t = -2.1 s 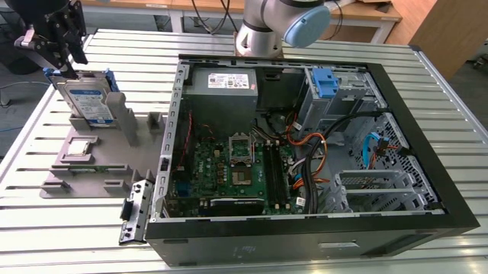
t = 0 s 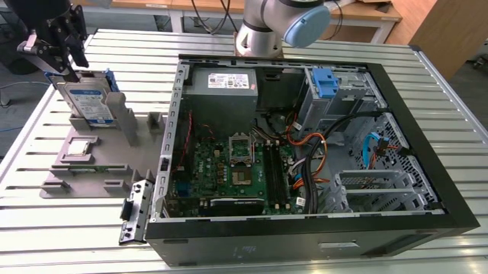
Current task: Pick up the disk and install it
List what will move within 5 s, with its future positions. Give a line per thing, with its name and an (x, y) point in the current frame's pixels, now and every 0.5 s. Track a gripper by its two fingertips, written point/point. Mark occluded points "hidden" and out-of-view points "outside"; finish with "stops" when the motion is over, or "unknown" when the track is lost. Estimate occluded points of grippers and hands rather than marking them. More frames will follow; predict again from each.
gripper: (82, 71)/(72, 85) (82, 71)/(72, 85) (82, 71)/(73, 85) (82, 71)/(73, 86) (82, 72)/(74, 86) (82, 72)/(74, 86) (82, 72)/(75, 86) (83, 73)/(76, 88) (83, 74)/(76, 88) (84, 75)/(77, 89) (85, 79)/(79, 93)

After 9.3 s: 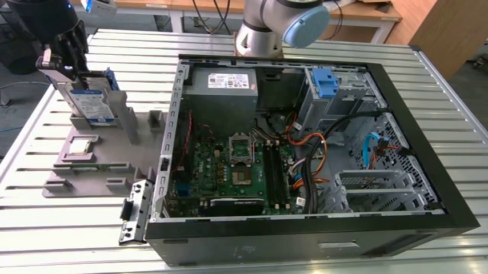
hard disk in blue caddy: (86, 96) (86, 96) (86, 96) (86, 97) (86, 96) (85, 95) (83, 93) (83, 91) (82, 91) (82, 90) (79, 86)
gripper: (84, 83)/(80, 92) (84, 83)/(79, 93) (83, 84)/(79, 93) (83, 84)/(79, 93) (83, 84)/(79, 93) (82, 82)/(78, 91) (81, 79)/(76, 88) (80, 77)/(75, 87) (80, 77)/(75, 87) (79, 77)/(75, 86) (77, 73)/(73, 82)

